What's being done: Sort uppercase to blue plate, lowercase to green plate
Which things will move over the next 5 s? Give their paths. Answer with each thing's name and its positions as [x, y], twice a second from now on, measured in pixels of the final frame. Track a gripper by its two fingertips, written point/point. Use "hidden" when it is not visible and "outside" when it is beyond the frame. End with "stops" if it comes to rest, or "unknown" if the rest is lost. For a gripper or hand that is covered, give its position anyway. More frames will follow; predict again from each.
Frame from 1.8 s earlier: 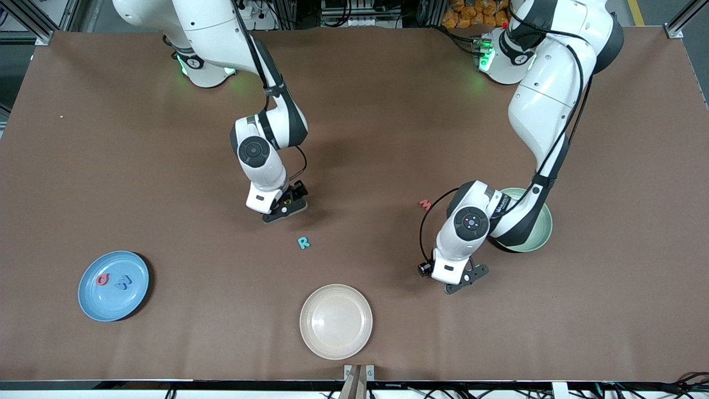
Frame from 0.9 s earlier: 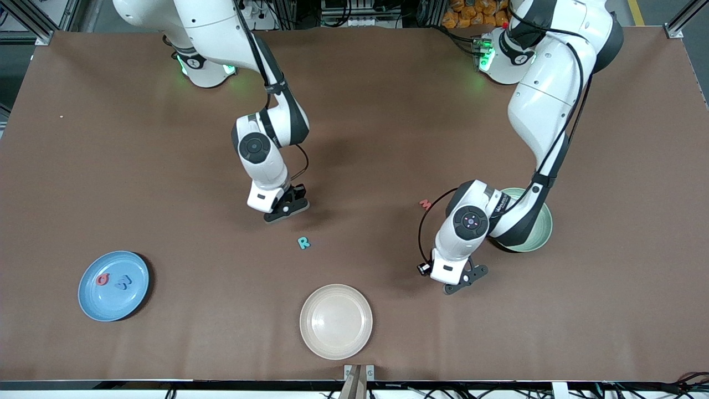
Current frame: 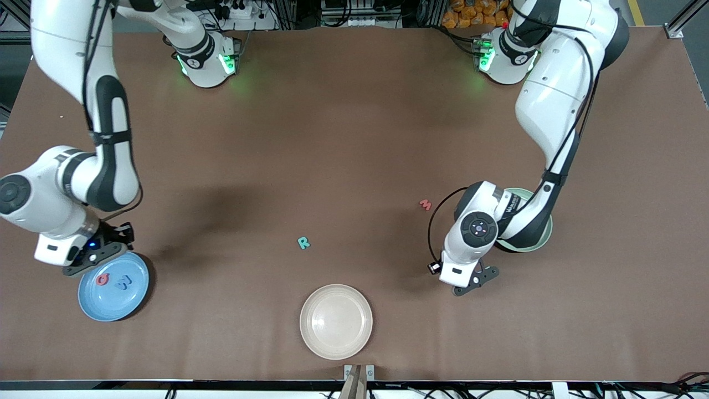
robot's left gripper: [441, 270]/[451, 263] [463, 260]/[475, 254] [493, 234]/[506, 229] [499, 222]/[511, 218] [495, 220]/[510, 216] [494, 221]/[512, 215] [476, 217]/[494, 212] [454, 214]/[470, 205] [432, 213]/[447, 203] [421, 213]/[436, 204] [418, 213]/[432, 203]
robot's right gripper: [120, 253]/[132, 247] [102, 269]/[121, 257] [132, 277]/[162, 259] [205, 270]/[232, 251] [254, 258]/[280, 242] [279, 255]/[306, 240] [286, 253]/[312, 239] [293, 252]/[308, 244] [287, 257]/[294, 253] [194, 284]/[203, 279] [102, 287]/[112, 281]

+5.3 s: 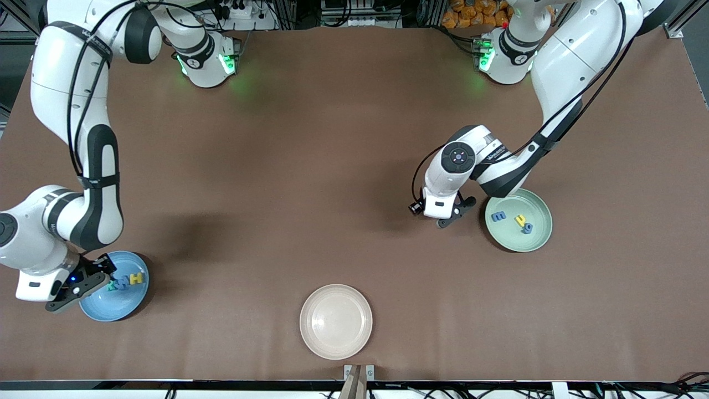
robot's left gripper: [418, 212]/[431, 202] [418, 209]/[432, 199] [420, 208]/[430, 200] [422, 207]/[428, 202] [424, 208]/[431, 204] [448, 215]/[455, 210] [494, 217]/[503, 213] [525, 214]/[538, 209] [527, 218]/[547, 211] [570, 218]/[600, 208] [583, 214]/[617, 204]
robot's right gripper: [89, 293]/[111, 279] [90, 299]/[123, 279] [86, 294]/[120, 278] [99, 279]/[131, 267] [108, 250]/[139, 242] [136, 209]/[167, 203] [117, 192]/[151, 188] [76, 179]/[117, 175] [46, 156]/[92, 151] [28, 148]/[75, 144] [28, 144]/[76, 141]

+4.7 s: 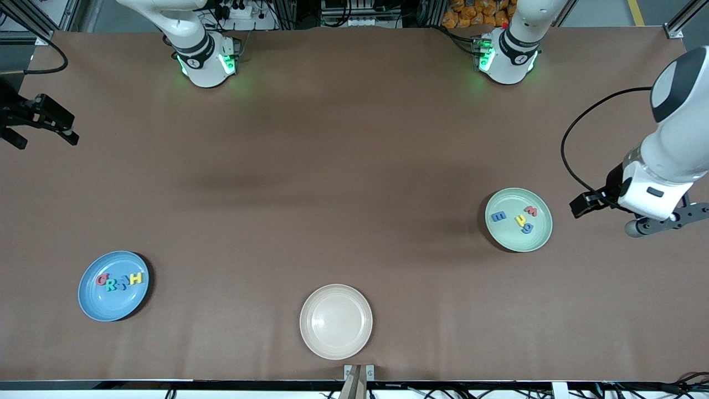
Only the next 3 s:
robot's left gripper: [577, 215]/[610, 205] [584, 212]/[620, 205] [573, 213]/[611, 205] [584, 201]/[623, 193] [607, 182]/[650, 175] [624, 171]/[675, 164] [621, 170]/[672, 163]

